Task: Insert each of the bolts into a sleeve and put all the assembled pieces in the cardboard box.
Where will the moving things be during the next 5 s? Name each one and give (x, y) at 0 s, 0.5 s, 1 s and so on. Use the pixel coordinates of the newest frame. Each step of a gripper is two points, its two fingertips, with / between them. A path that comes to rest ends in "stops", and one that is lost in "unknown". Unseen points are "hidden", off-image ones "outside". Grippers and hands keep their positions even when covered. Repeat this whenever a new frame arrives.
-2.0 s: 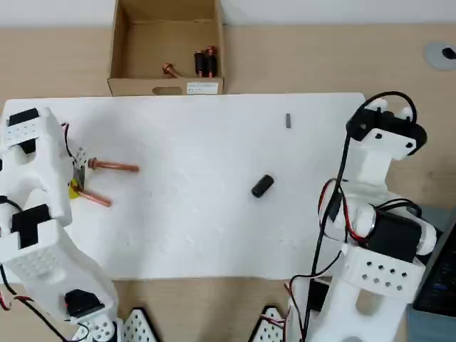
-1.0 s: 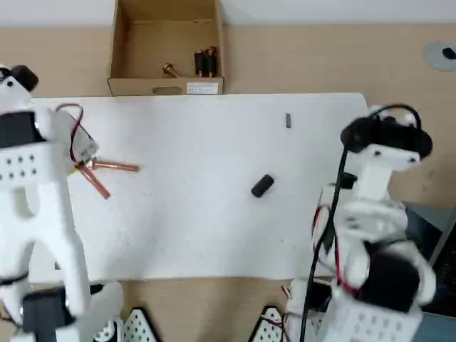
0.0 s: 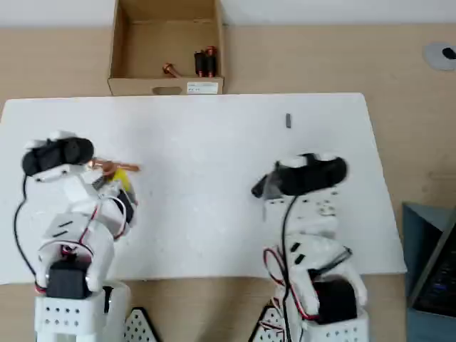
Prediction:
copper bolt: (123, 185) (146, 173) (153, 159) (178, 175) (177, 177) (179, 175) (181, 175) (197, 188) (207, 198) hidden (225, 194)
black sleeve: (279, 181) (241, 188) (216, 194) (207, 198) (207, 197) (207, 196) (207, 196) (208, 197) hidden (211, 197) hidden
left gripper: (109, 173)/(120, 169) (134, 163)/(145, 158) (136, 151)/(149, 145) (161, 165)/(175, 160) (161, 166)/(175, 161) (162, 163)/(175, 158) (164, 164)/(178, 160) (180, 176)/(194, 173) (187, 179)/(209, 180) (179, 171)/(205, 174) (129, 163)/(143, 162)
right gripper: (271, 178)/(286, 175) (233, 191)/(247, 183) (209, 199)/(222, 190) (199, 202)/(212, 192) (199, 202)/(212, 191) (199, 201)/(212, 190) (199, 201)/(212, 190) (199, 202)/(212, 190) (200, 202)/(213, 190) (201, 202)/(214, 190) (211, 200)/(224, 189)

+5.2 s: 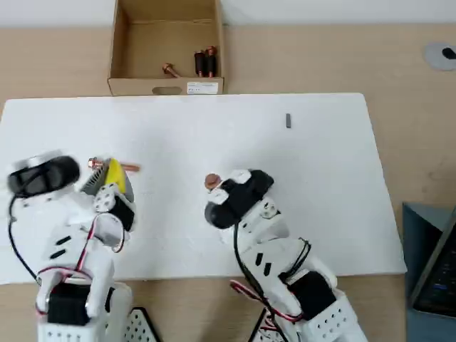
copper bolt: (225, 194) (232, 172) hidden hidden hidden hidden hidden hidden hidden (192, 72) (192, 72)
left gripper: (107, 161)/(114, 158) (121, 193)/(127, 193) (116, 199)/(122, 199) stops
right gripper: (216, 198)/(229, 188) (223, 174)/(237, 165) (202, 74)/(216, 66) (187, 46)/(200, 38) (185, 65)/(198, 56) (185, 70)/(199, 60) (184, 68)/(201, 56) (184, 66)/(202, 52) (207, 59)/(226, 46) (248, 75)/(269, 66) (269, 117)/(292, 112)

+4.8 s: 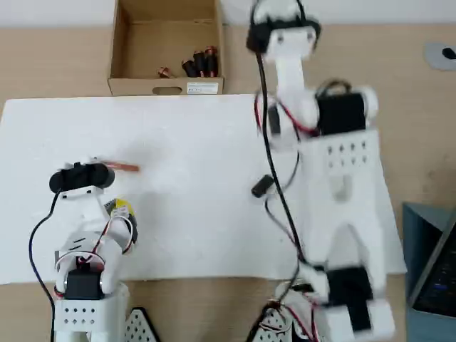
black sleeve: (262, 186) hidden hidden hidden hidden (267, 191) (264, 189) (263, 163) (270, 152) hidden (305, 195)
left gripper: (116, 199)/(122, 199) (116, 199)/(122, 199) (116, 199)/(122, 199) (116, 199)/(122, 199) (116, 199)/(122, 199) (116, 199)/(122, 199) (116, 199)/(122, 199) (116, 199)/(122, 199) (115, 201)/(121, 200) (110, 206)/(115, 205) (92, 197)/(98, 197)
right gripper: (272, 105)/(295, 100) (264, 135)/(288, 130) (257, 165)/(281, 160) (250, 186)/(276, 181) (250, 190)/(276, 188) (255, 187)/(276, 192) (256, 184)/(271, 192) (257, 159)/(271, 167) (268, 151)/(283, 158) (291, 167)/(306, 170) (296, 195)/(312, 197)

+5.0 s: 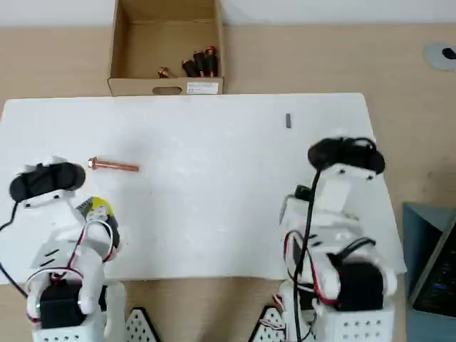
copper bolt: (113, 165) (113, 165) (113, 165) (113, 165) (114, 166) (111, 176) (104, 181) (110, 158) (108, 187) (122, 180) (137, 172)
black sleeve: (305, 195) (305, 196) (304, 195) (304, 195) (304, 195) (304, 195) (304, 195) (301, 194) (283, 187) (247, 191) (211, 195)
left gripper: (92, 197)/(98, 197) (78, 200)/(91, 191) (83, 191)/(98, 175) (86, 183)/(108, 164) (95, 178)/(114, 163) (97, 175)/(106, 169) (90, 180)/(99, 173) (93, 153)/(103, 145) (95, 181)/(105, 174) (110, 172)/(121, 166) (125, 163)/(137, 158)
right gripper: (296, 195)/(312, 197) (295, 194)/(312, 197) (294, 194)/(311, 197) (294, 194)/(311, 197) (294, 194)/(311, 197) (294, 194)/(311, 197) (294, 194)/(311, 197) (292, 195)/(309, 195) (279, 192)/(294, 187) (241, 196)/(256, 189) (204, 201)/(218, 192)

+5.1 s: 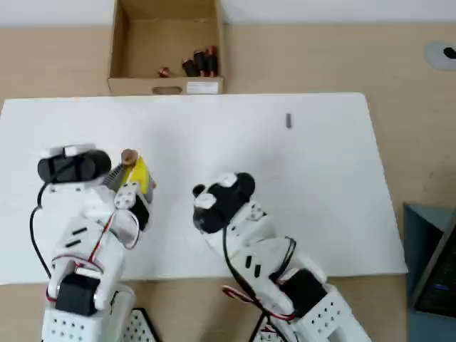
copper bolt: (140, 171) (149, 165) (162, 176) (162, 178) (165, 183) (174, 197) (181, 209) (193, 205) (206, 201) (211, 165) (216, 122)
black sleeve: (204, 196) (191, 202) (191, 202) (190, 203) (190, 204) (185, 208) (185, 211) (195, 205) (204, 199) hidden hidden
left gripper: (128, 161)/(140, 156) (133, 157)/(146, 152) (145, 166)/(159, 161) (144, 168)/(158, 163) (149, 172)/(162, 167) (157, 187)/(171, 183) (164, 199)/(178, 197) (143, 192)/(153, 190) (122, 184)/(128, 183) (116, 184)/(121, 183) (114, 186)/(119, 186)
right gripper: (197, 202)/(210, 192) (184, 209)/(197, 197) (184, 209)/(197, 197) (183, 209)/(196, 197) (182, 210)/(195, 198) (179, 214)/(191, 201) (179, 215)/(191, 202) (187, 210)/(200, 198) (196, 204)/(208, 193) (202, 169)/(215, 159) (208, 127)/(221, 118)

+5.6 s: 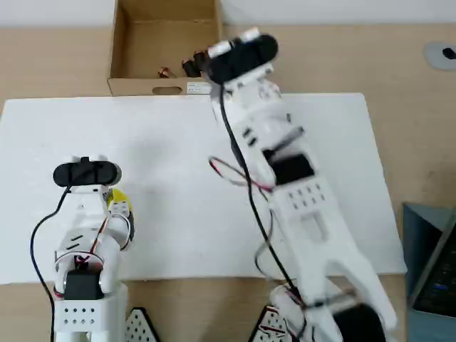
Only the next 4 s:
copper bolt: (221, 70) (197, 44) (190, 39) hidden hidden hidden (197, 58) stops
right gripper: (214, 76)/(229, 68) (195, 48)/(209, 41) (189, 47)/(203, 40) (189, 51)/(205, 42) (188, 47)/(208, 35) (190, 38)/(210, 26) (232, 41)/(253, 31) (280, 76)/(303, 68) (328, 111)/(354, 104)

